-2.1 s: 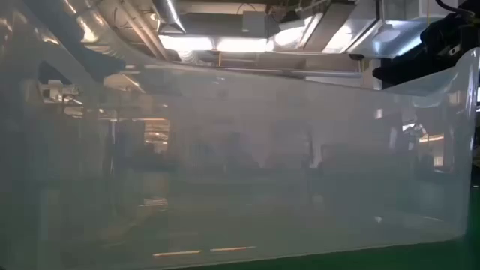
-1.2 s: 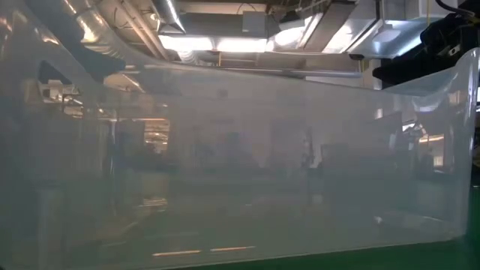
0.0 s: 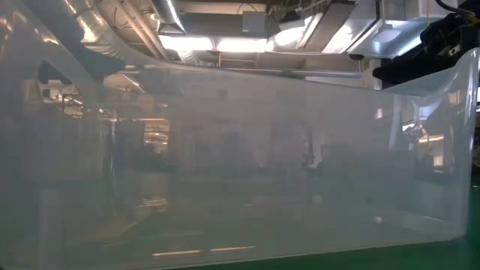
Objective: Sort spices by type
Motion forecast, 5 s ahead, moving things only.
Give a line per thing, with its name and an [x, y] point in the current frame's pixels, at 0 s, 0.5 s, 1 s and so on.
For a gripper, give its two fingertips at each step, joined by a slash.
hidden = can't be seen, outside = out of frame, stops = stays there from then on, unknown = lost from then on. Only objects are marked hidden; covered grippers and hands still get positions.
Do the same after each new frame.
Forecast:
robot's left gripper: [123, 64]/[123, 64] [123, 64]/[123, 64] [123, 64]/[123, 64] [124, 50]/[124, 50] [122, 23]/[121, 23] [115, 5]/[115, 5] [114, 4]/[114, 4] [113, 2]/[113, 2] outside stops
robot's right gripper: [374, 74]/[373, 75] [374, 74]/[373, 75] [374, 74]/[373, 75] [371, 69]/[370, 70] [382, 35]/[382, 36] [399, 34]/[399, 35] [453, 56]/[454, 58] [474, 90]/outside [478, 112]/outside [478, 125]/outside outside

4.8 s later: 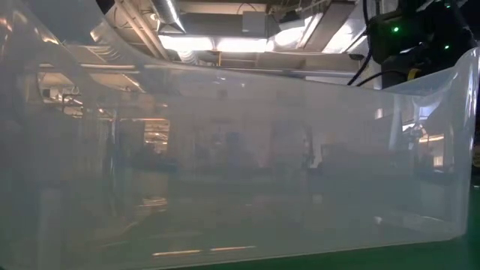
spice jar with dark contents: hidden hidden [409, 113] [389, 87] [367, 114] [358, 127] [349, 140] [342, 151] stops
robot's right gripper: outside outside [418, 91]/[424, 89] [384, 80]/[395, 78] [364, 103]/[376, 100] [350, 129]/[360, 125] [343, 143]/[353, 139] [344, 143]/[355, 137] [354, 120]/[365, 115] [366, 75]/[378, 79] [381, 46]/[390, 58]

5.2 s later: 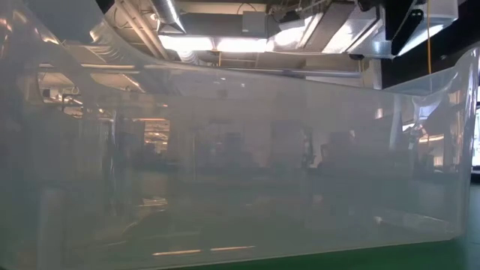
small spice jar: hidden hidden hidden hidden hidden hidden hidden hidden [345, 89] [296, 99] [274, 140]
robot's right gripper: [391, 40]/[396, 55] [430, 60]/[429, 72] [476, 103]/[468, 110] outside outside outside outside [417, 108]/[412, 111] [349, 83]/[347, 88] [294, 94]/[293, 97] [280, 129]/[280, 129]

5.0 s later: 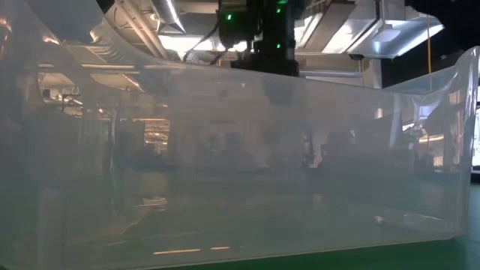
small spice jar: [274, 140] [271, 153] [270, 160] [270, 161] [270, 161] hidden hidden hidden hidden hidden hidden
robot's left gripper: outside outside outside outside outside [114, 3]/[114, 3] [128, 25]/[127, 17] [153, 44]/[161, 36] [151, 54]/[165, 52] [145, 88]/[158, 89] [127, 104]/[143, 108]
robot's right gripper: [280, 129]/[280, 129] [277, 150]/[277, 147] [274, 150]/[275, 148] [275, 155]/[275, 153] [273, 147]/[273, 144] [278, 61]/[274, 69] [304, 53]/[300, 60] [292, 45]/[297, 49] [293, 54]/[302, 59] [301, 70]/[310, 72] [301, 69]/[309, 70]

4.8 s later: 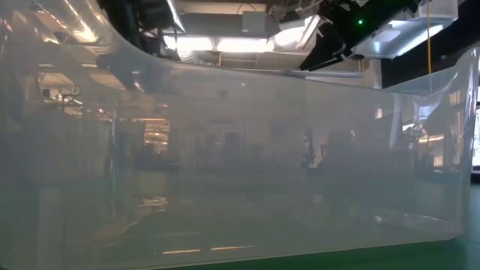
spice jar with dark lid: hidden hidden hidden hidden hidden [137, 133] [130, 90] [96, 59] [82, 63] [68, 89] [63, 122]
robot's left gripper: [134, 96]/[150, 98] [122, 113]/[137, 119] [117, 124]/[133, 129] [117, 133]/[132, 138] [121, 135]/[133, 139] [139, 107]/[151, 108] [126, 64]/[137, 58] [92, 44]/[100, 31] [84, 37]/[90, 25] [64, 63]/[68, 58] [71, 107]/[75, 108]
robot's right gripper: [301, 69]/[309, 70] [301, 69]/[308, 70] [300, 68]/[308, 70] [300, 69]/[308, 70] [300, 69]/[307, 70] [300, 68]/[307, 70] [300, 68]/[307, 70] [305, 73]/[311, 74] [314, 67]/[319, 68] stops

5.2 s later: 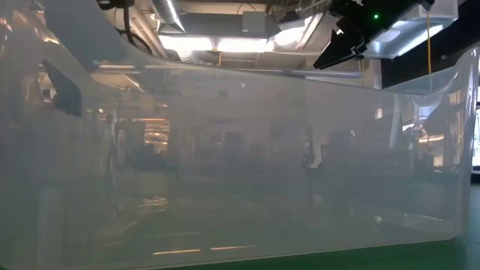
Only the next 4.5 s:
robot's left gripper: [69, 113]/[75, 115] [77, 101]/[84, 102] [104, 78]/[115, 81] [104, 83]/[117, 91] [93, 97]/[109, 106] [87, 110]/[103, 120] [87, 118]/[103, 127] [87, 122]/[104, 130] [84, 129]/[101, 138] [86, 137]/[104, 145]
robot's right gripper: [314, 67]/[319, 69] [311, 63]/[315, 66] [311, 63]/[315, 66] [311, 62]/[315, 66] [310, 62]/[314, 65] [308, 58]/[312, 63] [304, 62]/[308, 66] stops

